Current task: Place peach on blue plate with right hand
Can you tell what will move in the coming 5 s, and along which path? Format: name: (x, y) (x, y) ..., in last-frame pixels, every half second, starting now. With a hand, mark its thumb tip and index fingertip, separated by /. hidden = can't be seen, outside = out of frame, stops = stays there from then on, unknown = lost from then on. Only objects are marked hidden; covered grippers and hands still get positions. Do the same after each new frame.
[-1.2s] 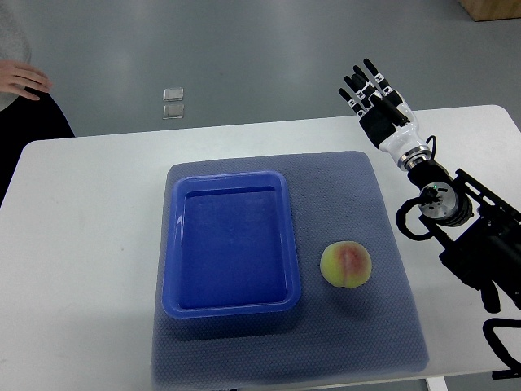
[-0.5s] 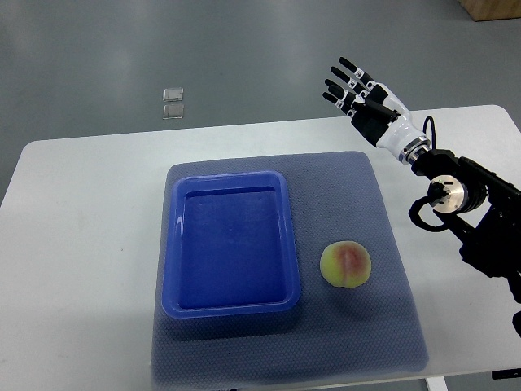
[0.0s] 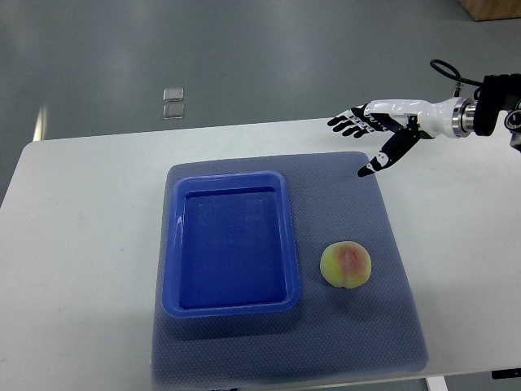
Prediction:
yellow-red peach: (345, 264) (345, 264) (345, 264) (345, 264) (346, 255) (350, 214) (355, 173) (313, 144) (250, 158) (203, 226) (209, 237)
right black-and-white robot hand: (360, 173)/(329, 124) (388, 220)/(338, 173) (387, 255)/(339, 209) (371, 271)/(326, 222) (358, 275)/(318, 225) (359, 234)/(323, 189) (360, 193)/(328, 153) (317, 163)/(286, 125) (254, 176)/(224, 140) (206, 243)/(179, 212) (219, 255)/(187, 214)

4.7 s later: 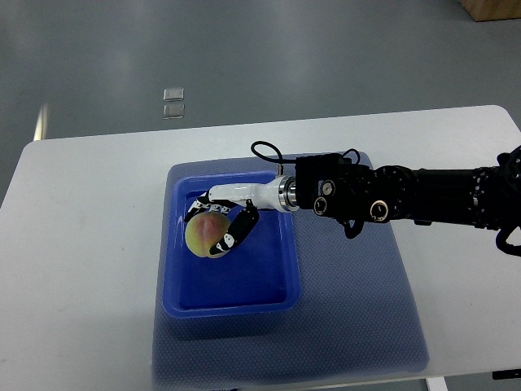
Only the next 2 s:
right black-and-white robot hand: (212, 251)/(186, 219) (224, 258)/(187, 211) (252, 146)/(234, 86) (308, 85)/(324, 46) (331, 101)/(348, 76)

